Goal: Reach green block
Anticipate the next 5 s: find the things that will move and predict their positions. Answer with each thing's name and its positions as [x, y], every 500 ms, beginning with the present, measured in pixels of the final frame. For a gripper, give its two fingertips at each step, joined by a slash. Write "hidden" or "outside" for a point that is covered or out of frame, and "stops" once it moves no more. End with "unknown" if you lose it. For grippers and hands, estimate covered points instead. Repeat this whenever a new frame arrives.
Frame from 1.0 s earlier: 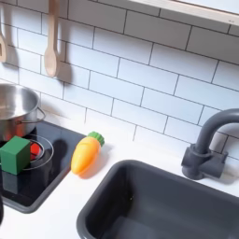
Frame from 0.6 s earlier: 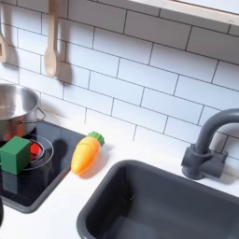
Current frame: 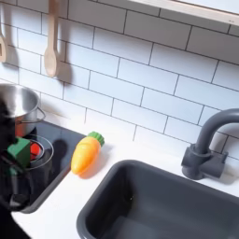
gripper: outside outside outside/[23, 215] outside/[26, 189] outside/[33, 174] outside/[34, 158] [1, 139]/[34, 150] [4, 134]/[35, 145] [9, 136]/[39, 146] [12, 138]/[40, 147] [10, 143]/[38, 152]

